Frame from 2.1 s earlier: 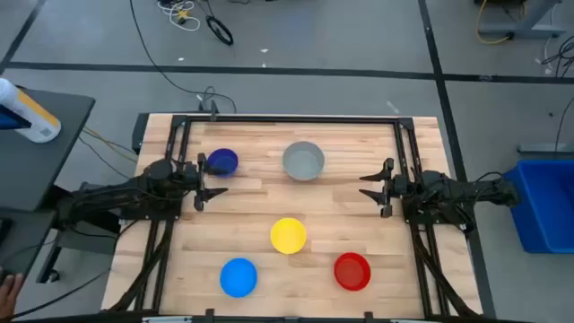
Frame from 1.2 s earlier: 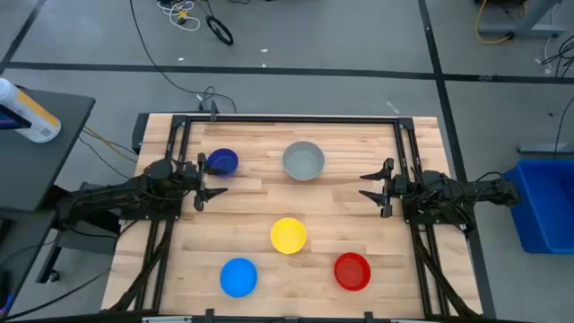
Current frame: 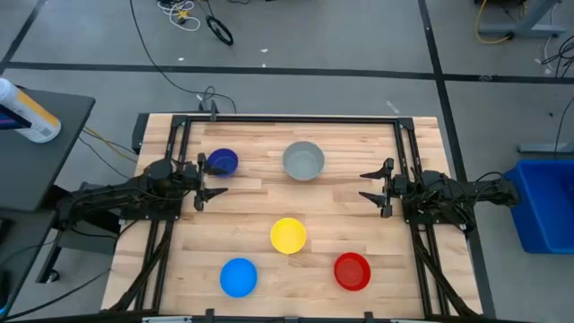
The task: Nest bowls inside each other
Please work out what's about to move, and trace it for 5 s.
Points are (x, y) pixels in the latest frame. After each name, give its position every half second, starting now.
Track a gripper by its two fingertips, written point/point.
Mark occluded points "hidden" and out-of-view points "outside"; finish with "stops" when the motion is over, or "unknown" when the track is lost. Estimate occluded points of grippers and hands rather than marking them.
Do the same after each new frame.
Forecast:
robot's right gripper: (358, 193)/(360, 176) (360, 198)/(359, 181) (365, 192)/(362, 180) (356, 191)/(354, 183) (335, 207)/(334, 200) (296, 223)/(297, 214) (296, 230)/(298, 219) (295, 230)/(298, 219) (294, 229)/(296, 222) (295, 227)/(297, 224) (288, 219)/(288, 218)

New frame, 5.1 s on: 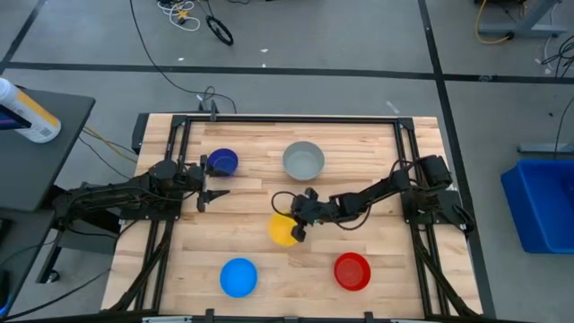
yellow bowl: (286, 229) (281, 195) (290, 180) (299, 166) (303, 161) stops
robot's right gripper: (286, 214)/(286, 213) (283, 180)/(283, 180) (301, 153)/(301, 153) (311, 147)/(311, 147) (312, 149)/(312, 149) (309, 154)/(312, 150) (299, 155)/(307, 146) (289, 206)/(293, 194) (324, 243)/(329, 231) (342, 254)/(348, 243) (349, 258)/(356, 248)

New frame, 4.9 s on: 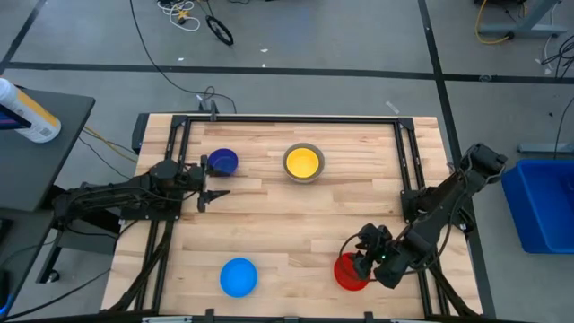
red bowl: (352, 271) (352, 271) (352, 271) (352, 271) (351, 271) (347, 273) (335, 253) (318, 222) (312, 197) (308, 174) (307, 161)
robot's right gripper: (349, 256)/(356, 246) (350, 259)/(358, 249) (351, 259)/(359, 249) (352, 260)/(360, 251) (351, 262)/(358, 255) (355, 259)/(355, 259) (345, 245)/(345, 245) (328, 209)/(328, 209) (320, 180)/(320, 180) (315, 157)/(315, 157) (317, 150)/(317, 150)

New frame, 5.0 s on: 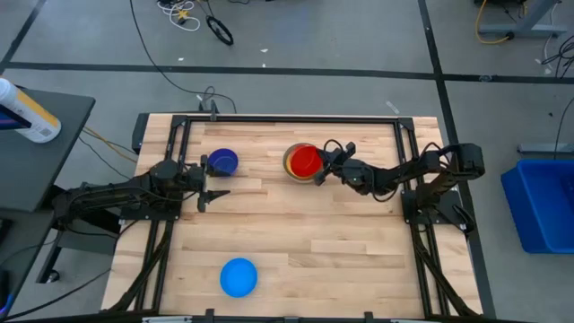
robot's left gripper: (231, 176)/(230, 192) (231, 176)/(230, 192) (231, 176)/(230, 192) (231, 176)/(230, 192) (231, 176)/(230, 192) (231, 176)/(230, 192) (231, 176)/(230, 192) (230, 173)/(232, 188) (229, 169)/(232, 183) stops
robot's right gripper: (317, 150)/(317, 150) (316, 151)/(316, 151) (314, 153)/(314, 153) (314, 154)/(314, 154) (318, 158)/(318, 158) (316, 162)/(319, 160) (306, 161)/(313, 152) (291, 181)/(294, 169) (309, 204)/(312, 193) (316, 209)/(322, 197) (317, 210)/(323, 199)

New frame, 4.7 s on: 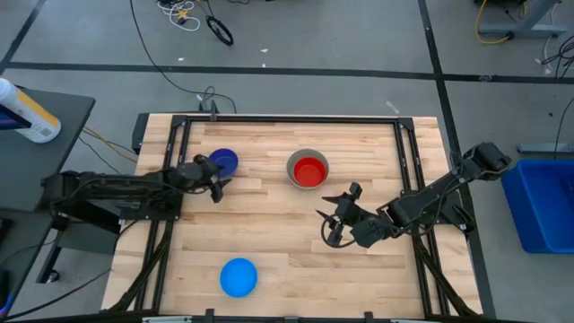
dark blue bowl: (222, 162) (221, 162) (223, 161) (238, 161) (256, 166) (286, 172) (301, 170) stops
robot's left gripper: (224, 168)/(231, 180) (225, 169)/(231, 179) (231, 172)/(231, 172) (244, 173)/(244, 173) (256, 178)/(256, 178) (284, 186)/(284, 186) (298, 184)/(298, 185) stops
robot's right gripper: (317, 210)/(323, 198) (317, 210)/(323, 199) (317, 210)/(323, 199) (318, 210)/(322, 200) (318, 210)/(323, 199) (346, 206)/(353, 197) (360, 201)/(367, 192) (361, 207)/(368, 198) (373, 220)/(374, 209) (359, 253)/(360, 236) (361, 254)/(356, 233)

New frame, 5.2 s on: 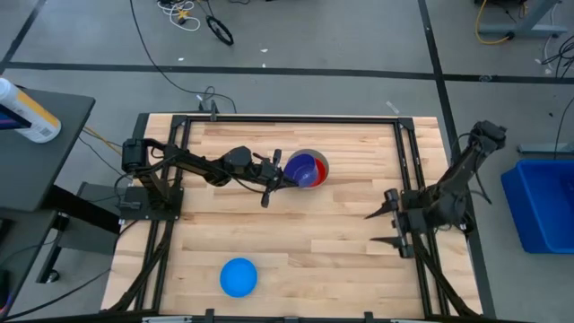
robot's left gripper: (298, 184)/(298, 184) (298, 184)/(298, 184) (298, 184)/(298, 184) (298, 184)/(298, 185) (298, 184)/(298, 184) (314, 185)/(314, 186) (312, 180)/(312, 180) (308, 182)/(308, 182) (309, 184)/(309, 184) (308, 180)/(308, 188) (311, 174)/(310, 190)
robot's right gripper: (370, 240)/(365, 219) (379, 234)/(373, 217) (379, 242)/(370, 228) (356, 202)/(354, 191) (353, 187)/(354, 177) stops

